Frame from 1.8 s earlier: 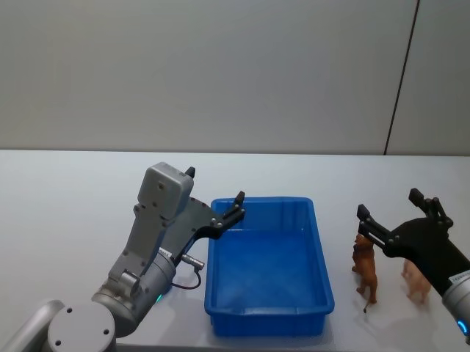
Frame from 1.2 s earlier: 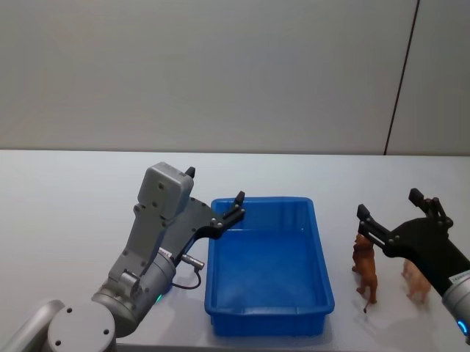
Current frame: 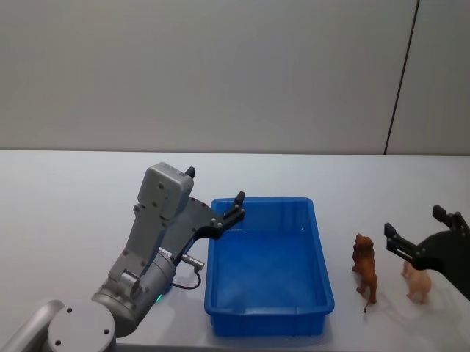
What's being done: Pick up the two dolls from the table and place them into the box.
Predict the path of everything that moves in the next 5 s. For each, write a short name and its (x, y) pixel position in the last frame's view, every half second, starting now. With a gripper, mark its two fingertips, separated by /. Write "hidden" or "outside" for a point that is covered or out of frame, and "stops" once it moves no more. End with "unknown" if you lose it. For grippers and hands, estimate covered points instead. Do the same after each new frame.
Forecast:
pink toy pig: (416, 273) (416, 273) (416, 273) (417, 272) (418, 263) (412, 234) (381, 205) (323, 217) (285, 283) (283, 298) (283, 298)
right gripper: (387, 225)/(436, 207) (396, 249)/(443, 231) (401, 270)/(444, 253) (403, 282)/(436, 268) (407, 276)/(432, 269) (402, 248)/(428, 246) (370, 221)/(399, 219) (315, 229)/(343, 221) (268, 254)/(297, 233) (276, 241)/(317, 215) (319, 230)/(360, 210)

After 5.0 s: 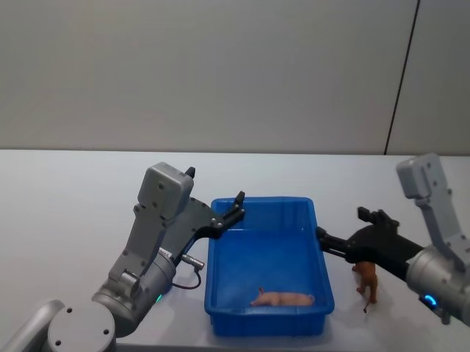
brown toy lion: (365, 267) (365, 267) (365, 267) (364, 262) (363, 258) (357, 238) (334, 204) (295, 212) (267, 246) (261, 252) (261, 252)
right gripper: (319, 230)/(360, 210) (346, 246)/(388, 228) (350, 271)/(391, 253) (354, 270)/(386, 256) (357, 269)/(381, 260) (355, 253)/(373, 246) (332, 222)/(351, 215) (299, 218)/(323, 207) (290, 225)/(324, 209) (308, 218)/(352, 199) (328, 216)/(370, 197)

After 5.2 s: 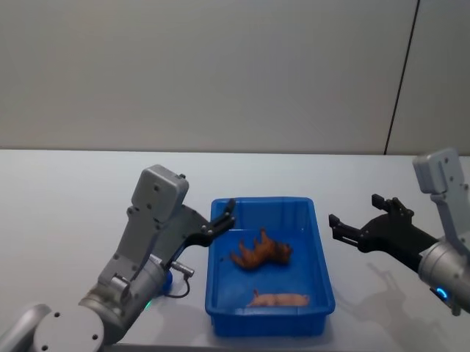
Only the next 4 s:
round blue toy: (159, 279) (159, 279) (159, 279) (159, 279) (159, 279) (158, 276) (157, 260) (185, 224) (211, 196)
left gripper: (183, 176)/(233, 200) (158, 204)/(207, 227) (142, 231)/(188, 252) (138, 247)/(180, 268) (140, 258)/(179, 278) (145, 263)/(175, 279) (148, 248)/(171, 262) (177, 212)/(198, 230) (203, 183)/(222, 205)

